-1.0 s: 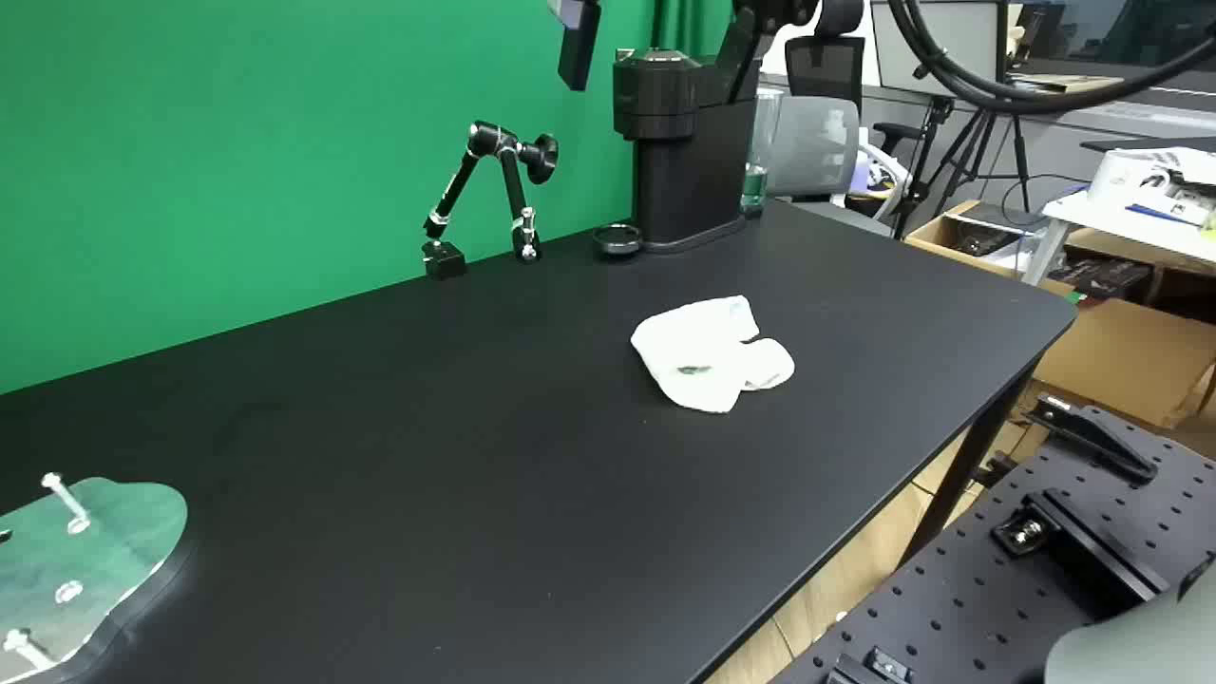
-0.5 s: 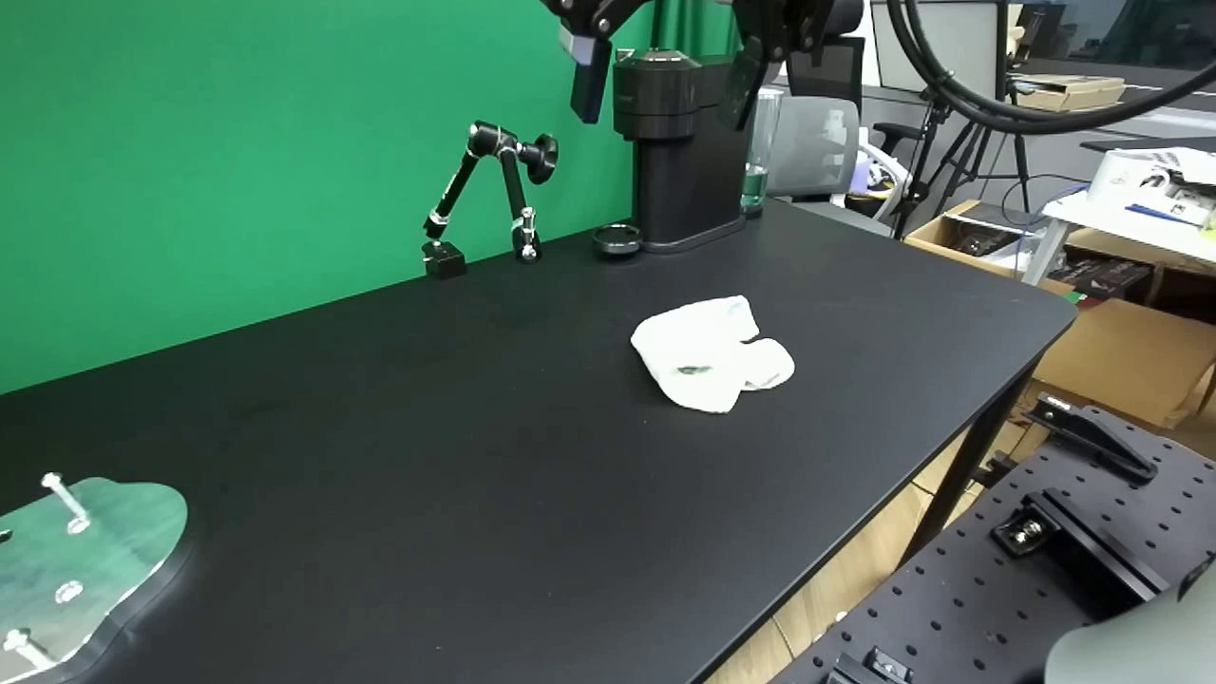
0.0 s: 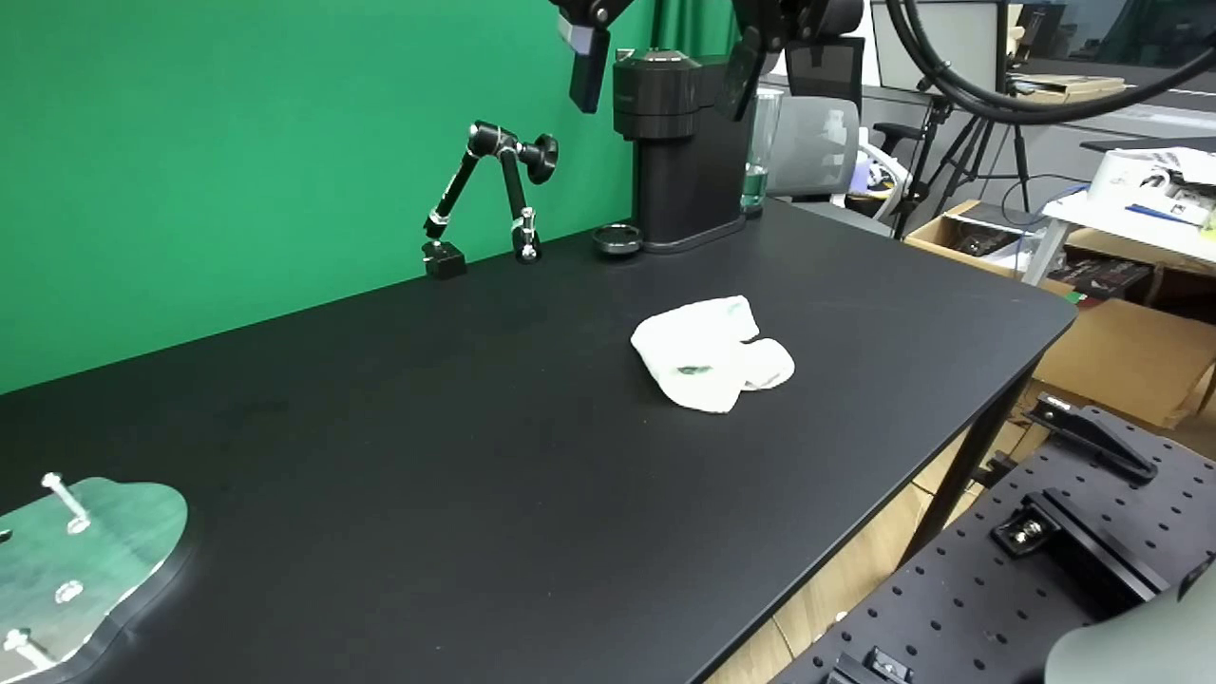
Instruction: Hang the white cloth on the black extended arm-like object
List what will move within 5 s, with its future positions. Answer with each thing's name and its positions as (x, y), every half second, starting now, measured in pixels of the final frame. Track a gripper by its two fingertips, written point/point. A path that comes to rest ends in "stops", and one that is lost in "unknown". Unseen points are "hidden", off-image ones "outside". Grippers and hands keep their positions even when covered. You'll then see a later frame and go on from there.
white cloth: (709, 352) (709, 352) (709, 352) (709, 352) (709, 352) (709, 352) (709, 352) (709, 353) (709, 353) (708, 353) (692, 324)
gripper: (719, 109)/(589, 103) (762, 118)/(672, 129) (761, 126)/(677, 139) (797, 146)/(729, 175) (781, 240)/(723, 272) (767, 263)/(712, 295) (760, 297)/(709, 332) (750, 296)/(698, 326) (723, 319)/(678, 339) (695, 323)/(678, 330) (680, 281)/(679, 282)

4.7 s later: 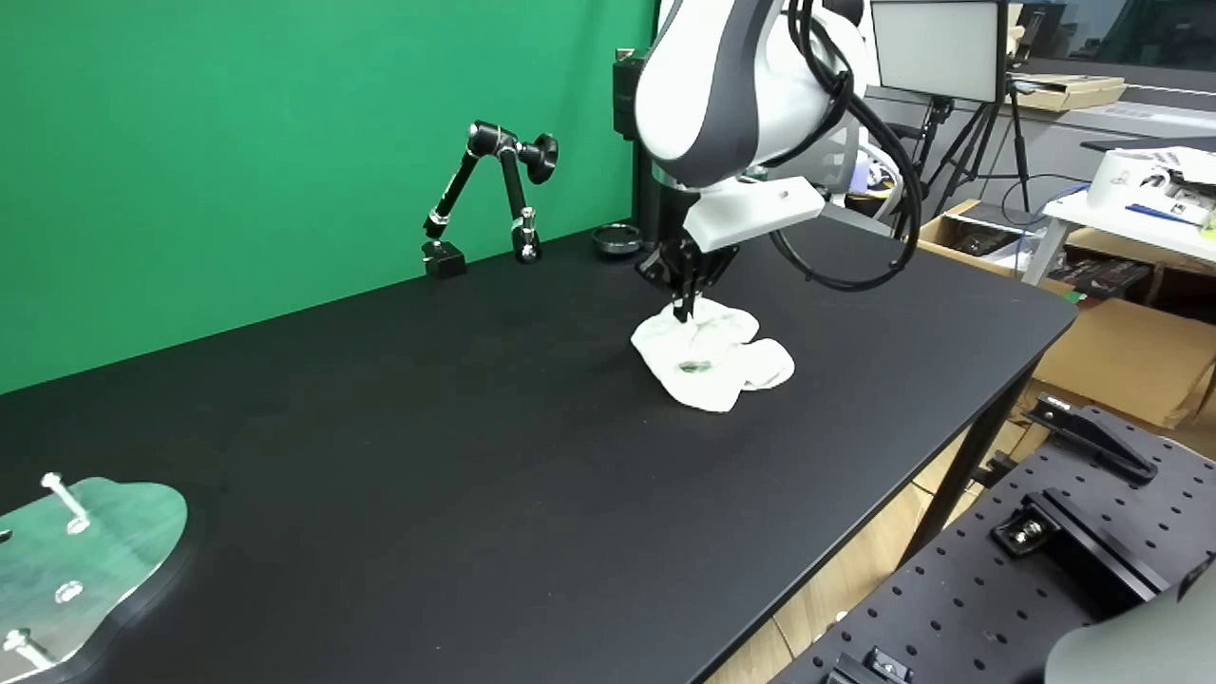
white cloth: (707, 353) (678, 299) (631, 237) (556, 179) (528, 181) (536, 242) (543, 272) (540, 270) (539, 268) (546, 278) (548, 285)
gripper: (684, 314)/(682, 314) (675, 237)/(674, 238) (604, 99)/(603, 99) (507, 2)/(506, 3) (437, 47)/(436, 48) (496, 142)/(495, 143) (541, 152)/(540, 153) (509, 155)/(508, 155) (457, 173)/(456, 174) (488, 219)/(487, 220) (526, 271)/(524, 272)

